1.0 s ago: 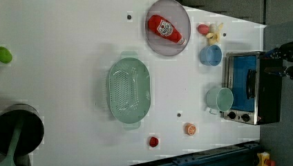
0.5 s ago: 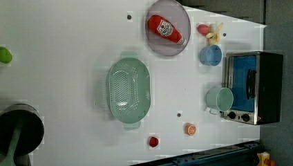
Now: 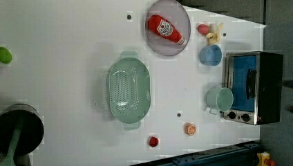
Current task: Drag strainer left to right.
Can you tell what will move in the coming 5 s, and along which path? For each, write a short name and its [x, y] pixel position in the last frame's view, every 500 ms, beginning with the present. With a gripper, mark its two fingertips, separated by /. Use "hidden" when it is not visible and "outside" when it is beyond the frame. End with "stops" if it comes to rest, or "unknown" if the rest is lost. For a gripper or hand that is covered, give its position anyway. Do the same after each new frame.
green oval strainer: [129, 90] [129, 90] [129, 90] [129, 90] [130, 90] [136, 90] [152, 88] [168, 86] [180, 86] [191, 88] [193, 89]
black robot gripper: [282, 83]/[289, 108] [211, 87]/[217, 112] [139, 91]/[146, 115] [118, 89]/[123, 111] [129, 82]/[132, 104] [137, 82]/[139, 103] [154, 80]/[155, 99] [171, 77]/[171, 96] [184, 77]/[183, 95] [193, 79]/[193, 97] [196, 78]/[198, 96]

